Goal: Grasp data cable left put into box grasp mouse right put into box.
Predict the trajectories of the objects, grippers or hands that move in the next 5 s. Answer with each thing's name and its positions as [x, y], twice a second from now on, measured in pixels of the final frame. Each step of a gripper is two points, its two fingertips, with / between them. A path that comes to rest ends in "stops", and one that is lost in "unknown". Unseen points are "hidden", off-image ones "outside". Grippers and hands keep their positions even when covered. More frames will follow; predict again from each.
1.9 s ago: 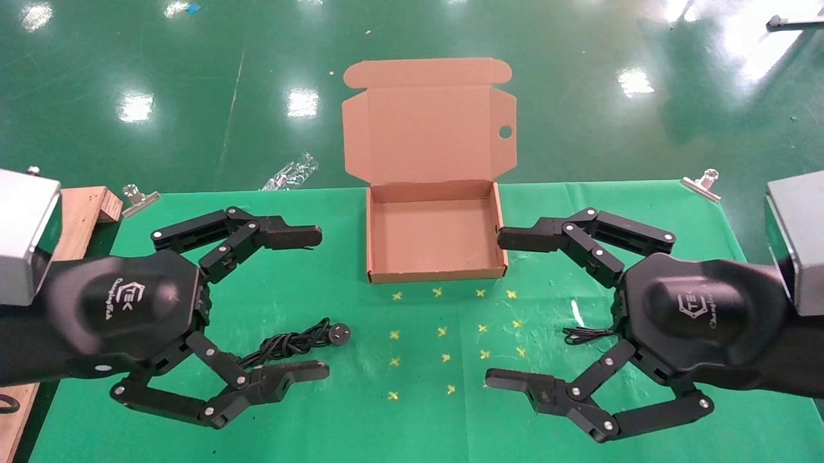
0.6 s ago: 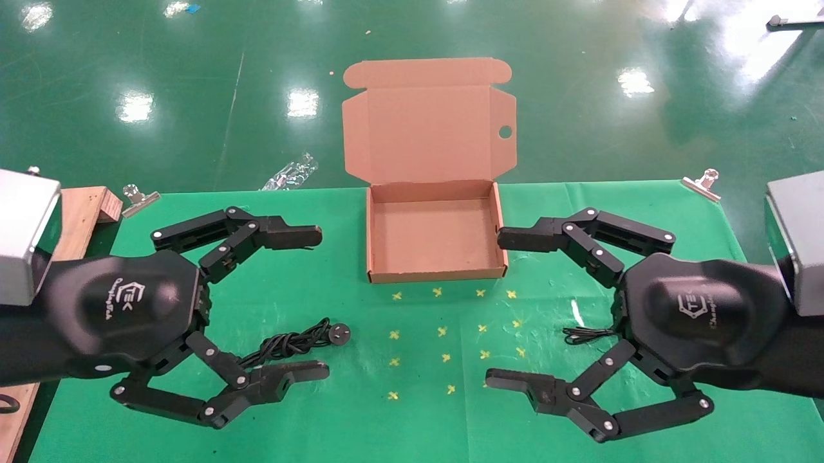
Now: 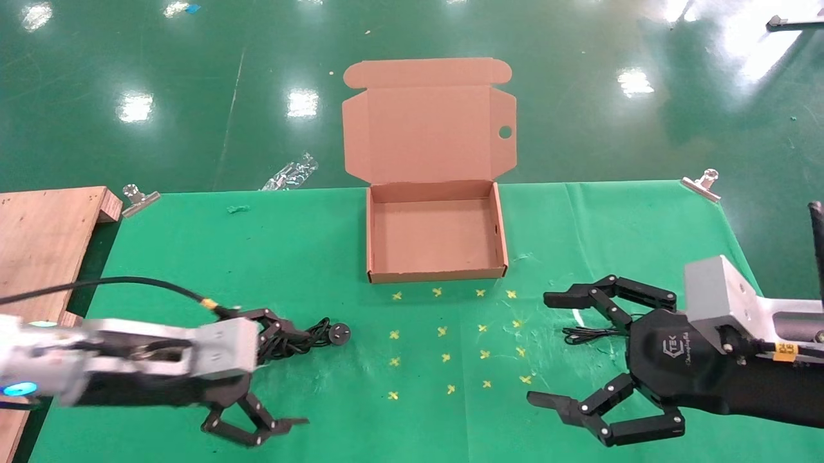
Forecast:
black bundled power cable: [286, 346] [286, 346] [286, 346] [286, 346] [286, 346] [286, 346] [285, 343] [284, 338] [323, 305] [373, 264] [423, 224]
black wired mouse: hidden hidden [704, 336] [704, 336] [704, 336] [704, 336] [704, 336] [704, 336] [686, 311] [664, 280] [642, 249]
robot's left gripper: [306, 406]/[308, 340] [299, 366]/[299, 315] [290, 361]/[289, 312] [290, 360]/[289, 311] [290, 360]/[289, 311] [290, 359]/[289, 312] [292, 353]/[291, 318] [294, 344]/[294, 327] [309, 288]/[308, 277] [418, 217]/[417, 206] [431, 226]/[432, 215]
robot's right gripper: [547, 382]/[558, 306] [559, 384]/[572, 311] [586, 405]/[598, 339] [634, 373]/[644, 320] [615, 348]/[625, 302] [615, 346]/[625, 303] [613, 341]/[620, 309] [612, 332]/[615, 318] [626, 277]/[627, 272] [656, 179]/[658, 174] [650, 159]/[652, 154]

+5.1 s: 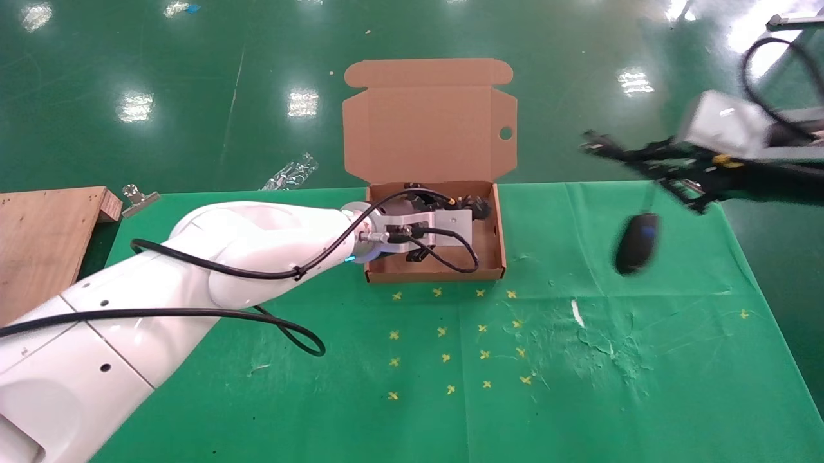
black wired mouse: [637, 243] [556, 210] [415, 230] [422, 251] [441, 246] [438, 252] stops
robot's left gripper: [428, 221]/[428, 209] [333, 146]/[323, 124] [292, 134]/[270, 98] [292, 136]/[266, 94] [292, 136]/[266, 93] [292, 136]/[266, 93] [292, 136]/[266, 93] [296, 143]/[269, 102] [322, 191]/[295, 154] [347, 226]/[320, 187] [353, 258]/[331, 205]
robot's right gripper: [637, 157]/[639, 152] [556, 153]/[558, 148] [450, 196]/[450, 192] [466, 192]/[468, 188] [473, 190]/[477, 184] [468, 194]/[479, 175] [469, 201]/[492, 165] [480, 222]/[506, 169] [499, 288]/[516, 208] [516, 355]/[522, 249] [516, 355]/[522, 249]

